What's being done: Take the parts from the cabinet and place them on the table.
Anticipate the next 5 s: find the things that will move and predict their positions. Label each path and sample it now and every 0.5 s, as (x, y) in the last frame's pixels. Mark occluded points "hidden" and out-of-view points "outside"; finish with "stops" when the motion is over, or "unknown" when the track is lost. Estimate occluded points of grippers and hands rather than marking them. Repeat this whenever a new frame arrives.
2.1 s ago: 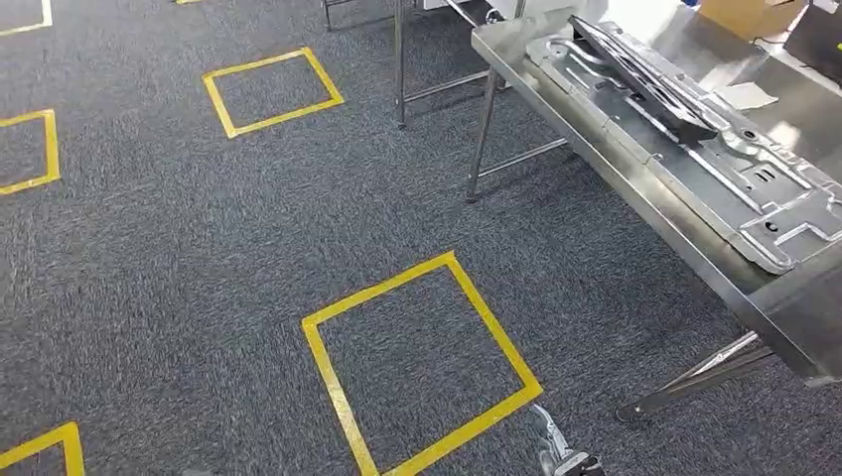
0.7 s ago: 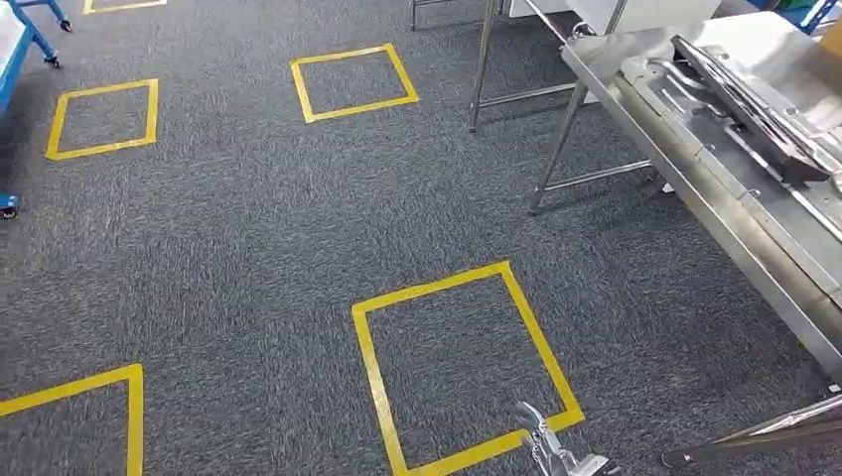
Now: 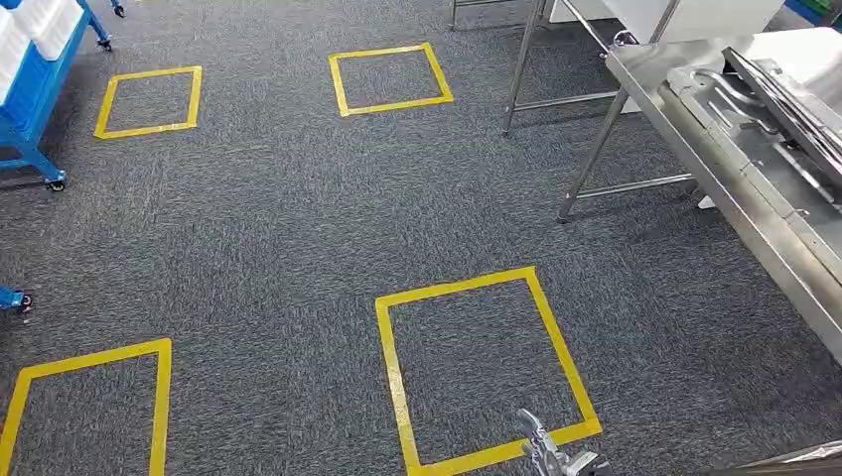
silver metal bracket: (542, 447) (541, 444) (543, 447) (546, 451) (547, 455) (550, 458) (550, 456) (549, 458) (548, 461) (542, 464) (535, 467)

